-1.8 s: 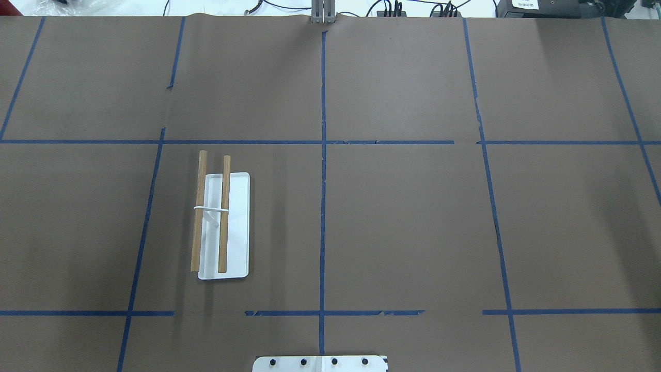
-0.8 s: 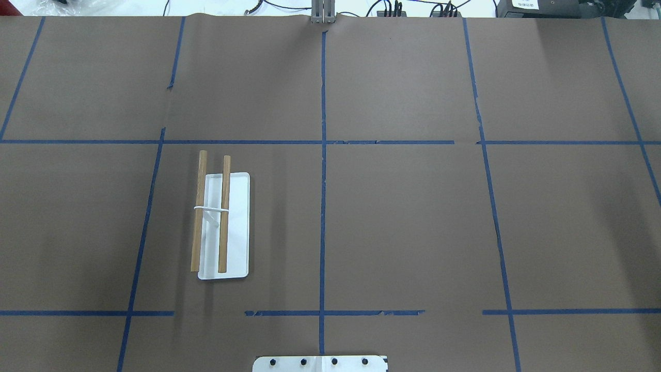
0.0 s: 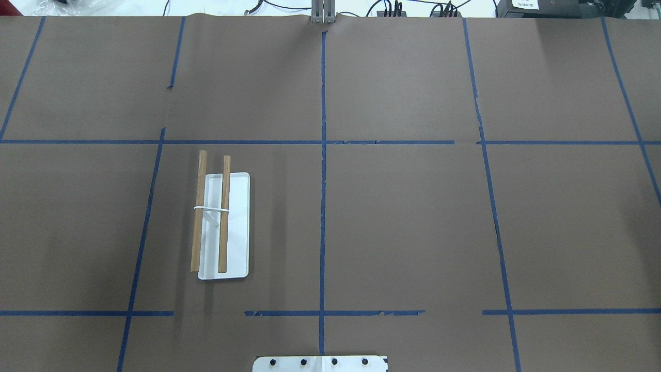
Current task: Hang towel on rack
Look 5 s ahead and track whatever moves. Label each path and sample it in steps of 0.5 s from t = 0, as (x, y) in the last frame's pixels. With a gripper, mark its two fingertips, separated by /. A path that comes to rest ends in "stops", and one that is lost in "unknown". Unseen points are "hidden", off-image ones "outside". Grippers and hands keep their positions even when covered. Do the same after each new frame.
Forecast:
purple towel: hidden hidden hidden hidden hidden (641, 147) (547, 132) (436, 118) (379, 118) (347, 110) (334, 101)
robot's left gripper: outside outside outside outside outside outside outside (46, 87)/(79, 57) (122, 95)/(154, 58) (187, 104)/(213, 60) (233, 115)/(256, 68)
robot's right gripper: outside outside outside outside outside outside (568, 102)/(570, 103) (448, 97)/(450, 99) (386, 92)/(387, 95) (357, 74)/(358, 77) (347, 64)/(348, 67)

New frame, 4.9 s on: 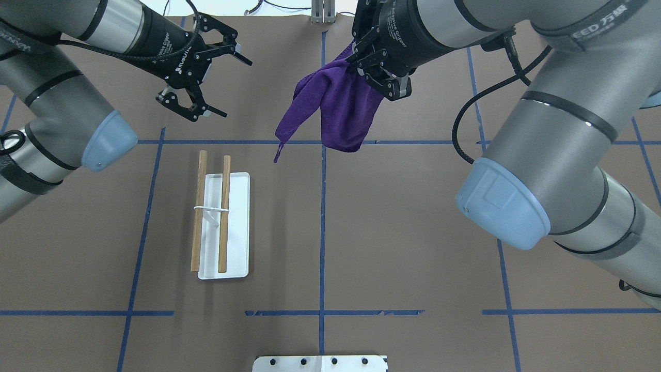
purple towel: (336, 101) (330, 98) (326, 94) (323, 90) (324, 90) (324, 90) (326, 91) (320, 102) (293, 136) (266, 169) (223, 196)
robot's left gripper: (224, 112)/(247, 66) (253, 127)/(276, 80) (256, 134)/(277, 88) (254, 138)/(272, 93) (257, 137)/(273, 96) (263, 134)/(276, 101) (272, 118)/(273, 116) (271, 115)/(271, 114) (270, 110)/(270, 109) (248, 124)/(248, 123) (174, 155)/(175, 155)
robot's right gripper: (349, 65)/(350, 68) (344, 61)/(345, 64) (340, 53)/(341, 57) (337, 48)/(338, 52) (337, 48)/(337, 51) (336, 48)/(337, 51) (337, 47)/(338, 51) (352, 50)/(358, 74) (376, 50)/(396, 109) (392, 65)/(415, 119) (417, 88)/(446, 133)

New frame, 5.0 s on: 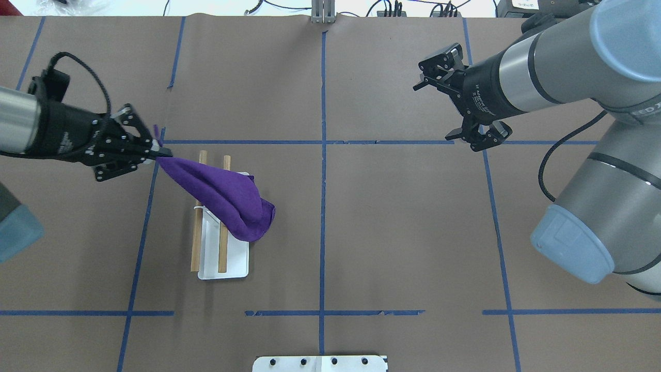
purple towel: (222, 196) (194, 190) (207, 192) (221, 195) stops
robot's left gripper: (170, 156)/(171, 155) (100, 158)/(100, 157) (92, 165)/(106, 146) (65, 164)/(91, 140) outside/(14, 135) outside outside outside outside outside outside
robot's right gripper: (417, 88)/(447, 133) (421, 93)/(451, 136) (420, 94)/(451, 136) (449, 103)/(485, 137) (547, 127)/(592, 137) outside outside outside outside outside outside

